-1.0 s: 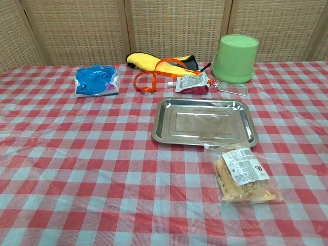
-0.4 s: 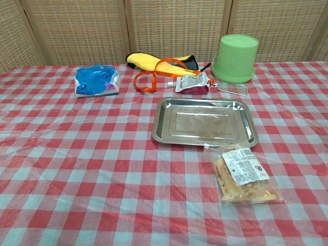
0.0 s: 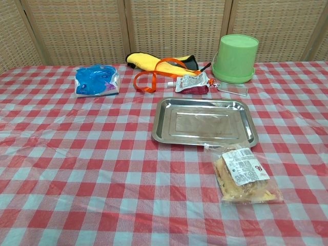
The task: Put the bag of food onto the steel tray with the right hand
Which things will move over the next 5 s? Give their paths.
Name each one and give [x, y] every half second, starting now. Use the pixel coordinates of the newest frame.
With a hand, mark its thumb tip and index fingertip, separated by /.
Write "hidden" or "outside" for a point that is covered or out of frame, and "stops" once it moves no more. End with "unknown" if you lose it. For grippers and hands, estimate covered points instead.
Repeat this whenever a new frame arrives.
clear bag of food with white label: [243, 175] [243, 175] [243, 175] [243, 175] [243, 175] [243, 175] [244, 176] [245, 177] [246, 158] [227, 118] [209, 106]
right robot hand: outside outside [321, 163]/[278, 90] [285, 182]/[235, 117] [277, 193]/[224, 132] [270, 198]/[219, 138] [260, 200]/[215, 146] [251, 193]/[221, 155] [252, 174]/[222, 137] [231, 132]/[206, 99] [213, 113]/[192, 82]

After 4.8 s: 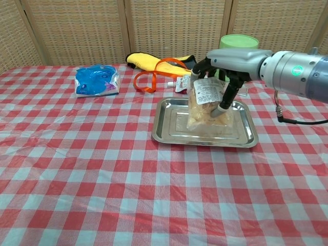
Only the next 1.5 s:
clear bag of food with white label: [209, 104] [209, 109] [210, 116] [210, 117]
right robot hand: [211, 115]/[192, 87] [215, 110]/[192, 75] [233, 110]/[207, 68] [301, 118]/[274, 60]

